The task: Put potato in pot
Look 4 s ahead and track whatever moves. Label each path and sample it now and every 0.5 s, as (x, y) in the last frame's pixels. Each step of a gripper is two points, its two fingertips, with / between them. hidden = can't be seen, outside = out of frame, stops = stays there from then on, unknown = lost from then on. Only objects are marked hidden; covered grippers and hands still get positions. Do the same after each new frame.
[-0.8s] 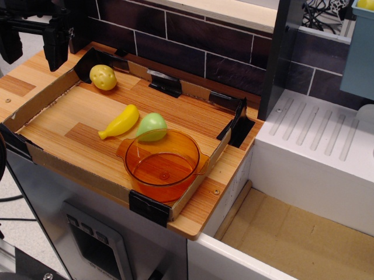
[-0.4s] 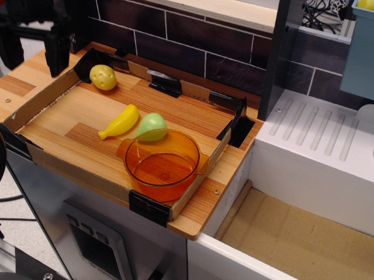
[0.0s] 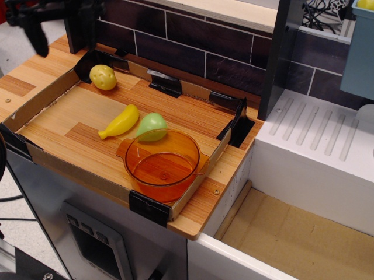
yellow toy potato: (103, 77) (103, 77) (103, 77) (103, 77) (103, 77) (105, 76) (115, 64) (142, 105) (157, 139)
black robot gripper: (43, 55)/(91, 48) (65, 54)/(107, 41) (72, 68)/(114, 54) (83, 88)/(120, 74) (91, 92)/(122, 81) (92, 90)/(123, 80) (97, 81)/(136, 71) (121, 119)/(165, 113) (126, 144)/(177, 139)

